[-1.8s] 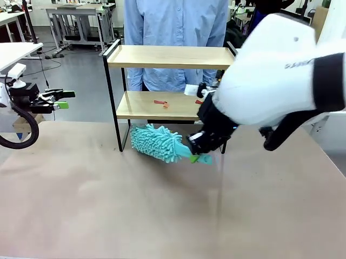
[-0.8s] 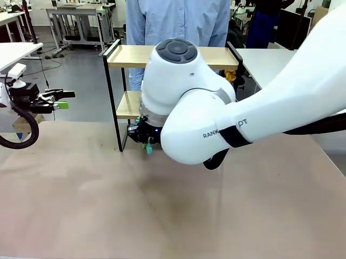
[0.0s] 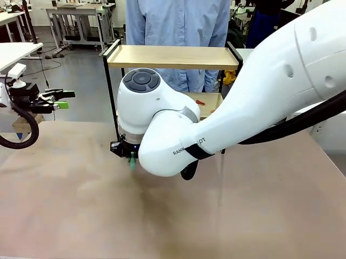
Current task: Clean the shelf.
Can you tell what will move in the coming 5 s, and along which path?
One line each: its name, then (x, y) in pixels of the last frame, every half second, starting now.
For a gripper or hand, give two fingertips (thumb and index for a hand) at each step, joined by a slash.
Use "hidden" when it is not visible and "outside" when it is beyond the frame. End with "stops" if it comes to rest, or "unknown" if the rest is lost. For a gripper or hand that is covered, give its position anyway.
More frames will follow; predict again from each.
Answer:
turquoise microfiber duster: (139, 141) (139, 142) (161, 145) (188, 145) (216, 146) (218, 145) (217, 140) (206, 140) (226, 159) (247, 176) (257, 184)
robot's right gripper: (133, 160)/(130, 160) (133, 164)/(130, 164) (160, 170)/(157, 169) (192, 172)/(189, 171) (225, 176)/(221, 175) (227, 175)/(223, 174) (229, 161)/(224, 160) (232, 159)/(228, 160) (267, 167)/(264, 168) (343, 200)/(343, 203) outside

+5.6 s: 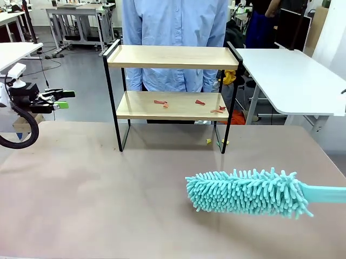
turquoise microfiber duster: (270, 193) (270, 193) (270, 193) (270, 193) (270, 193) (239, 156) (184, 118) (156, 111) (152, 109) (138, 94) (136, 93)
person's hand: outside outside outside (171, 85)/(167, 95) (171, 85)/(167, 95) (170, 85)/(166, 93) (168, 81)/(163, 86) outside outside outside outside
robot's right gripper: outside outside outside outside outside (326, 170)/(325, 172) (205, 137)/(199, 136) (181, 134)/(175, 133) (175, 133)/(169, 132) (144, 116)/(139, 115) (137, 107)/(132, 106)

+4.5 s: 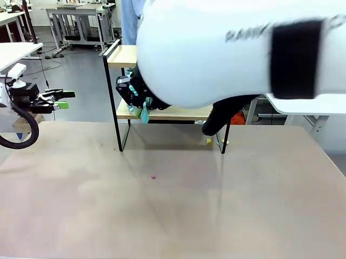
turquoise microfiber duster: (138, 94) (136, 93) (133, 96) (131, 100) (144, 102) (180, 103) (198, 101) (205, 98) (212, 94) (210, 108) (202, 134)
red paper scrap: hidden hidden (200, 103) hidden hidden hidden hidden hidden (233, 130) stops
thin orange paper strip: hidden (217, 112) (217, 112) (217, 112) (217, 112) hidden hidden hidden (218, 140) hidden hidden
small red paper scrap: hidden (222, 108) (222, 108) (222, 108) (222, 108) hidden hidden hidden (222, 144) hidden hidden
robot's right gripper: (144, 116)/(139, 115) (137, 107)/(132, 106) (125, 121)/(121, 120) (125, 123)/(121, 122) (142, 125)/(138, 124) (180, 129)/(176, 128) (220, 131)/(216, 130) (231, 130)/(227, 129) (228, 120)/(224, 119) (221, 113)/(217, 112) (259, 152)/(258, 153)

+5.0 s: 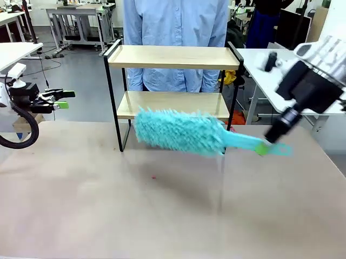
turquoise microfiber duster: (202, 134) (251, 181) (256, 179) (256, 177) (249, 163) (241, 149) (227, 139) (212, 129) (203, 124) stops
robot's left gripper: (68, 105)/(75, 94) (68, 105)/(75, 94) (68, 105)/(75, 94) (68, 105)/(75, 94) (68, 105)/(75, 94) (62, 104)/(70, 92) (42, 116)/(53, 103) (48, 130)/(58, 117) (48, 129)/(58, 117) (55, 119)/(63, 104) (89, 102)/(90, 87)
robot's right gripper: (259, 152)/(258, 153) (323, 175)/(324, 179) (324, 173)/(325, 177) (326, 174)/(327, 178) (326, 174)/(327, 178) (304, 141)/(304, 144) (273, 115)/(274, 118) (266, 114)/(269, 117) (267, 117)/(269, 120) stops

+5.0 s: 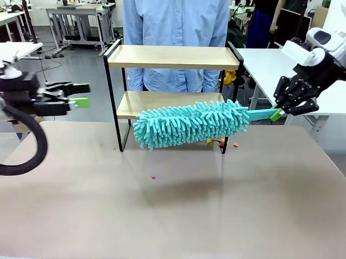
turquoise microfiber duster: (203, 123) (203, 123) (203, 123) (203, 123) (204, 123) (205, 123) (206, 123) (207, 124) (208, 125) (207, 115) (205, 104)
robot's left gripper: (89, 102)/(90, 87) (128, 112)/(127, 97) (145, 122)/(145, 106) (157, 132)/(156, 115) (171, 145)/(167, 127) (176, 141)/(173, 129) (174, 132)/(173, 128) stops
robot's right gripper: (268, 117)/(270, 120) (268, 117)/(270, 120) (268, 117)/(270, 120) (268, 117)/(270, 120) (268, 117)/(270, 120) (269, 117)/(271, 119) (268, 117)/(271, 120) (265, 108)/(280, 125) (293, 84)/(307, 101) (342, 60)/outside (343, 59)/outside

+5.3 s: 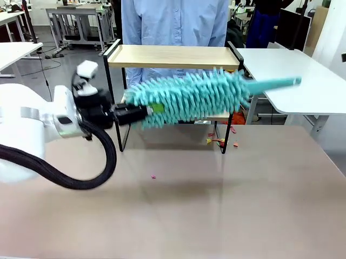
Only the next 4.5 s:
turquoise microfiber duster: (204, 97) (159, 20) (76, 21) (54, 39) (49, 57) (47, 72) (48, 77) stops
robot's left gripper: (163, 99)/(162, 97) (124, 22)/(123, 22) (57, 26)/(54, 27) (17, 38)/(12, 38) (32, 59)/(26, 59) (43, 80)/(38, 80) (44, 81)/(39, 81) (43, 81)/(38, 81) (44, 80)/(39, 81) (50, 79)/(30, 81)

